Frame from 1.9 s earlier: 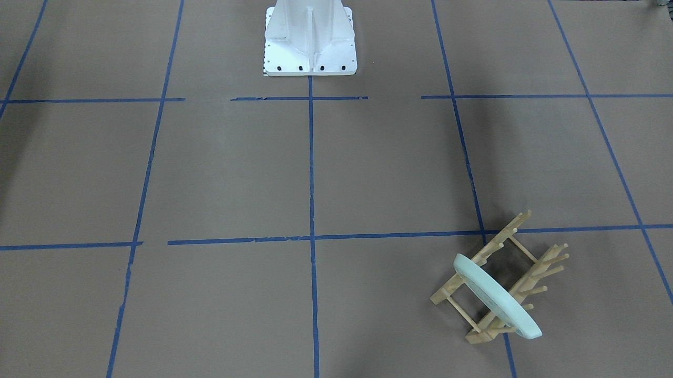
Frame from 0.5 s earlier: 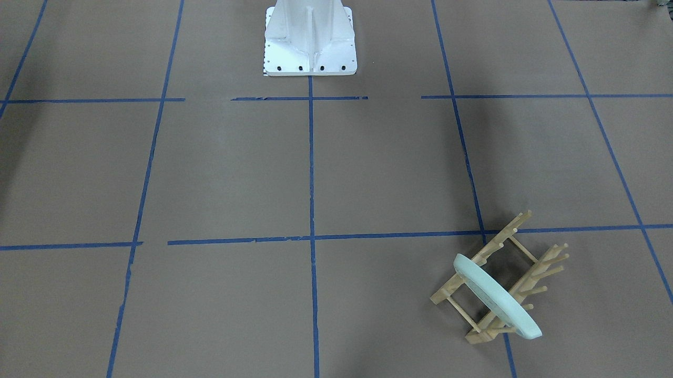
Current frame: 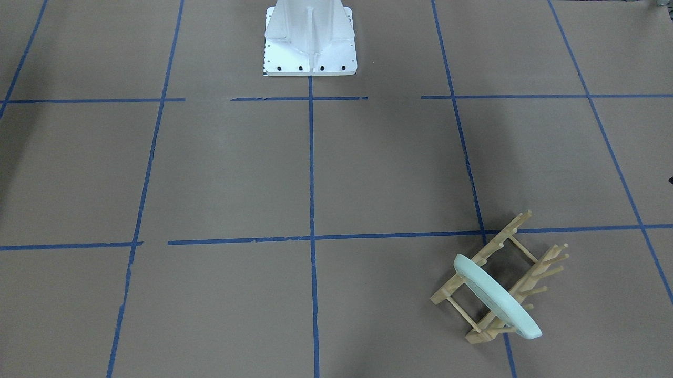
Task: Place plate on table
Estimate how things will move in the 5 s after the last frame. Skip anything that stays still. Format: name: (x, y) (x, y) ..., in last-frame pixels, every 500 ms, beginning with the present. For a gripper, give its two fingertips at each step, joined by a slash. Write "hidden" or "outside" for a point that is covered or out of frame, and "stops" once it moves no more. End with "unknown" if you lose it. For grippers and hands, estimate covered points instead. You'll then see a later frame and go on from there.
light mint-green plate: (497, 296) (497, 296) (497, 296) (497, 296) (497, 296) (497, 296) (486, 279) (465, 247) (443, 215) (400, 186) (387, 168)
robot's left gripper: outside (634, 232)/(623, 236) (579, 260)/(575, 264) (540, 284)/(534, 291) (515, 289)/(507, 295) (499, 295)/(493, 298) (493, 297)/(492, 297) (510, 267)/(510, 267) (454, 209)/(453, 209) (362, 187)/(361, 188) (358, 177)/(357, 178)

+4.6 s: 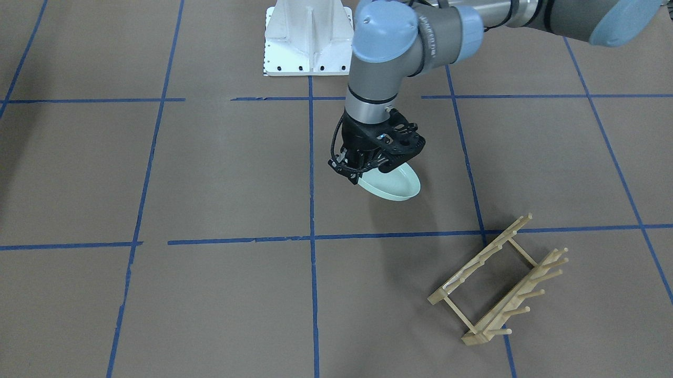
light mint-green plate: (387, 178) (387, 164) (388, 149) (388, 142) stops
robot's left gripper: (355, 182)/(354, 182) (358, 169)/(357, 170) (361, 157)/(356, 161) (378, 166)/(347, 181) (504, 190)/(457, 199) outside/(653, 165) outside outside outside outside outside

